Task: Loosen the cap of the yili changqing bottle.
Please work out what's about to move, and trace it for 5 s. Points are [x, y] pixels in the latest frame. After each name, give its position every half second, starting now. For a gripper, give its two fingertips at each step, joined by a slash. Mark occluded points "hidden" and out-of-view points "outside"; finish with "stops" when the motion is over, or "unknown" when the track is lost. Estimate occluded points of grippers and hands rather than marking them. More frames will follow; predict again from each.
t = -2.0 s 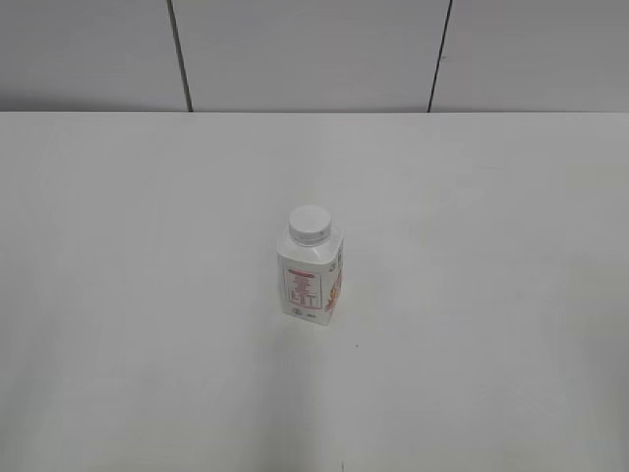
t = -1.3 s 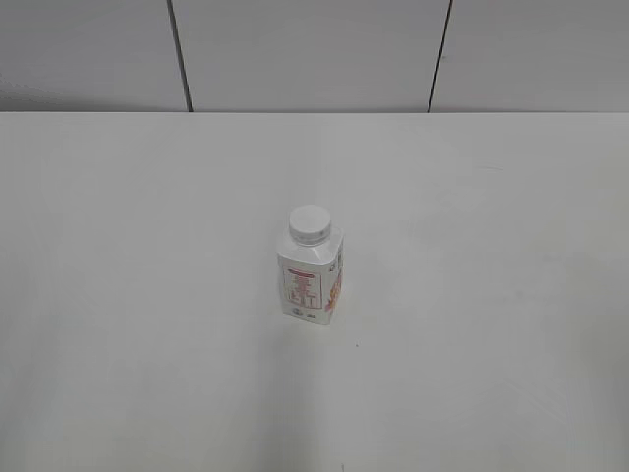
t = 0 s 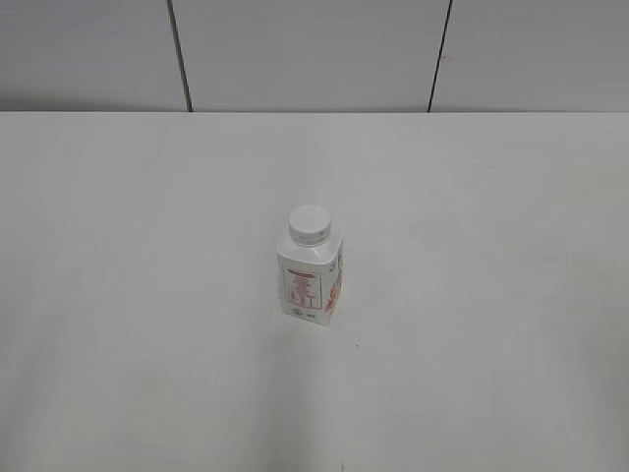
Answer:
robot's left gripper: outside outside outside outside outside outside/[13, 127] [128, 171]/[152, 179] [186, 206]/[198, 226] [224, 233]/[238, 267] [262, 256]/[277, 293] [307, 255]/[320, 294]

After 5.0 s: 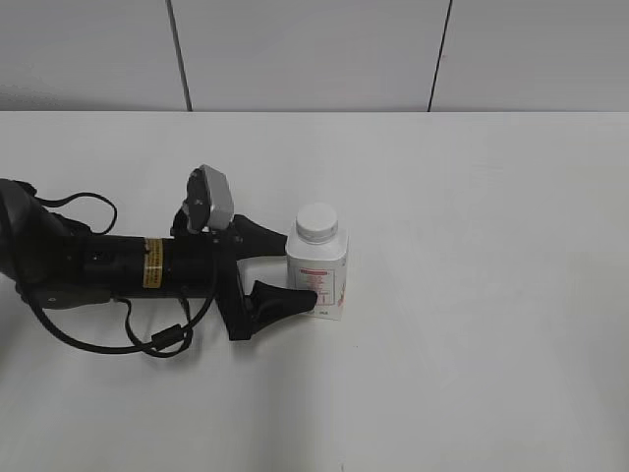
white yogurt bottle: [316, 268] [317, 269] [318, 270] [319, 273] [320, 277] [321, 281] stops
white screw cap: [316, 220] [317, 221] [318, 222] [319, 225] [320, 228] [321, 232] stops
robot's left gripper: [304, 255]/[317, 294] [324, 252]/[337, 290] [327, 259]/[336, 290] [331, 266]/[339, 298] [331, 266]/[339, 298] [332, 269]/[339, 301] [333, 273]/[339, 307] stops
robot's right gripper: outside outside outside outside outside outside [625, 258]/outside [478, 229]/[518, 203] [364, 207]/[404, 183] [299, 226]/[345, 207] [295, 240]/[345, 230]

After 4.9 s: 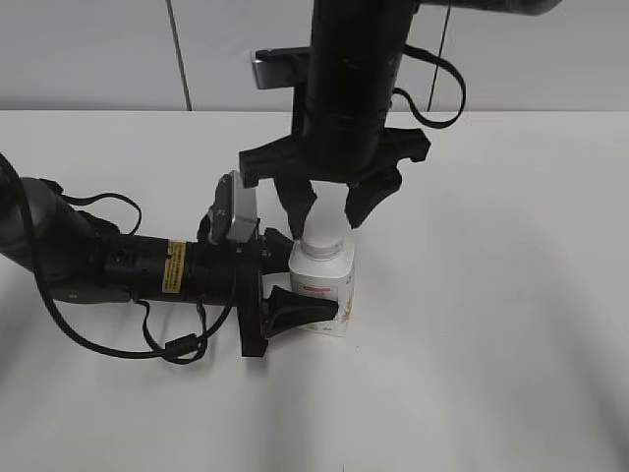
robot's right gripper: [297, 234]/[348, 223] [293, 253]/[343, 243] [306, 247]/[346, 238] [309, 250]/[345, 235] [329, 255]/[330, 224] [335, 248]/[327, 224] [301, 228]/[315, 182] [296, 230]/[353, 210] [300, 245]/[359, 230] [305, 248]/[352, 236] [315, 244]/[342, 237]

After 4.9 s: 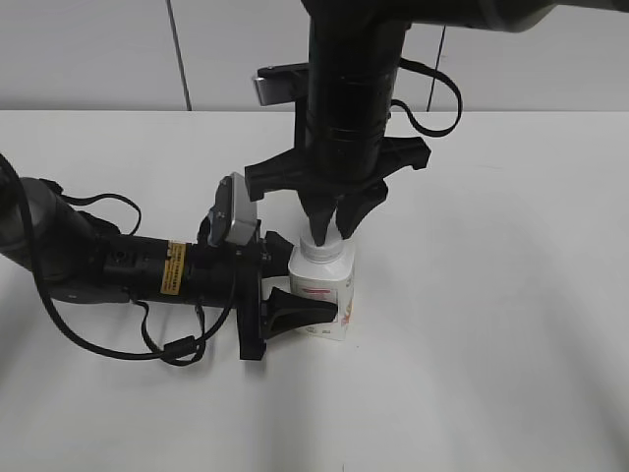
robot's right gripper: [317, 243]/[340, 238] [295, 252]/[353, 236] [295, 252]/[348, 237] [299, 260]/[350, 245] [292, 245]/[343, 232] [297, 247]/[346, 233] [297, 247]/[343, 234] [295, 249]/[344, 235] [304, 250]/[338, 233] [325, 255]/[315, 223] [325, 253]/[313, 222]

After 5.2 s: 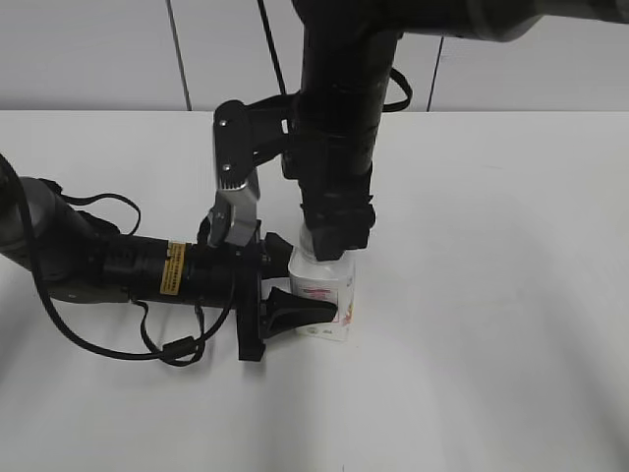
white screw cap: [321, 237] [322, 237] [322, 237] [323, 239] [324, 240] [323, 241] [325, 242] [326, 243] [326, 245] [327, 242] [337, 216]
robot's right gripper: [327, 257]/[314, 220] [308, 242]/[304, 195] [294, 210]/[341, 182] [287, 211]/[340, 190] [297, 251]/[353, 232] [291, 246]/[347, 230] [299, 264]/[354, 246] [307, 263]/[345, 249] [320, 271]/[338, 242] [327, 269]/[335, 236] [328, 239]/[340, 207]

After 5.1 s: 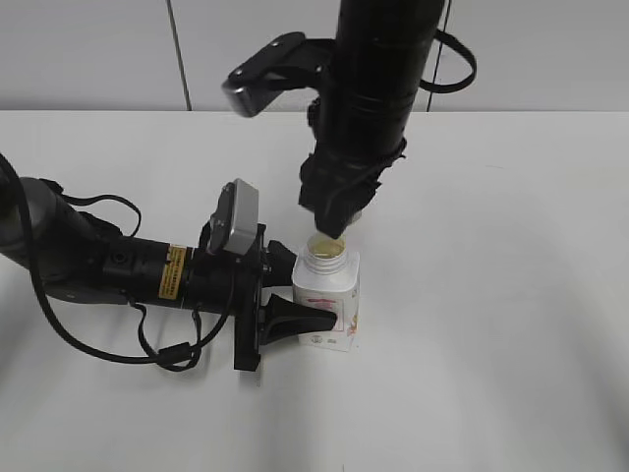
white yogurt bottle: [325, 294] [325, 281] [322, 263] [320, 257] stops
white screw cap: [340, 208] [473, 166] [490, 228] [490, 259] [486, 265] stops
robot's left gripper: [335, 291]/[337, 321] [333, 277]/[338, 305] [327, 255]/[335, 281] [327, 255]/[335, 280] [327, 255]/[336, 288] [304, 260]/[309, 304] [246, 206]/[256, 245] [171, 130]/[196, 160] [45, 174]/[87, 191] [37, 251]/[81, 259] [47, 214]/[89, 217]
robot's right gripper: [335, 231]/[353, 203] [452, 183]/[481, 176] [481, 255]/[513, 250] [468, 269]/[500, 269] [461, 267]/[509, 265] [459, 254]/[506, 251] [463, 234]/[510, 229] [463, 209]/[510, 203] [461, 180]/[508, 174] [471, 189]/[518, 180] [503, 194]/[552, 181]

